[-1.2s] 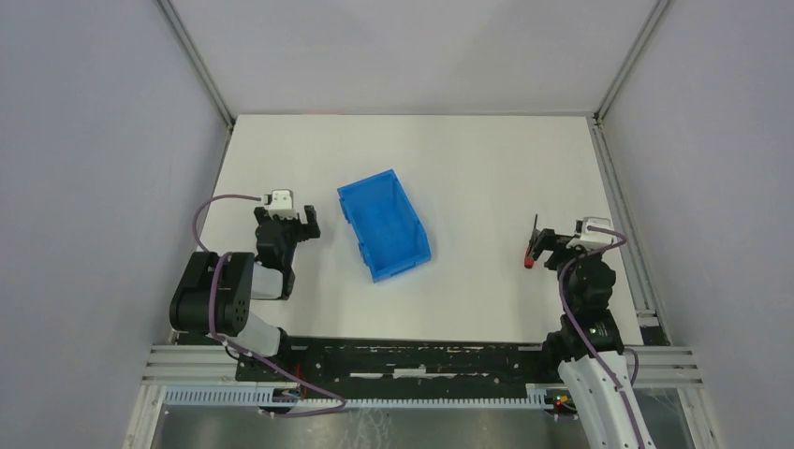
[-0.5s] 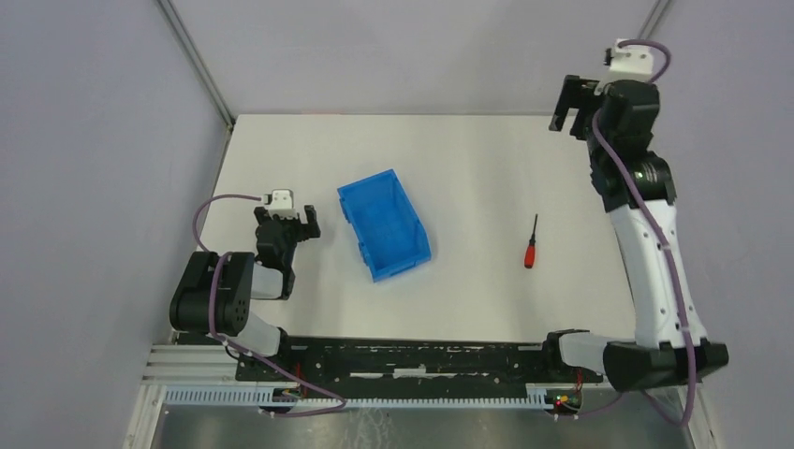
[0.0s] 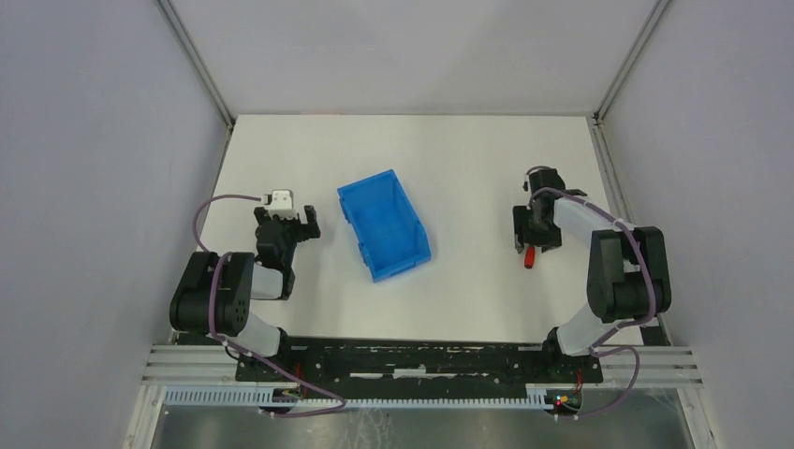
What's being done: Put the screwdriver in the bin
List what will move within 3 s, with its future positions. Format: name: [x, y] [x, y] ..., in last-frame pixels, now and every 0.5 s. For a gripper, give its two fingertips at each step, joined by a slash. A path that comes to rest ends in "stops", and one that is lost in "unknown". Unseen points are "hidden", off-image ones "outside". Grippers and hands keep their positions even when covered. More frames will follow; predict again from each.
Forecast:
red-handled screwdriver: [532, 243] [537, 201] [445, 178] [396, 216] [391, 234] stops
right gripper: [519, 249]/[546, 249] [532, 207]/[543, 207] [445, 190]/[457, 188] [395, 224]/[407, 220] [383, 233]/[399, 229] [393, 232]/[415, 228] [479, 241]/[499, 242]

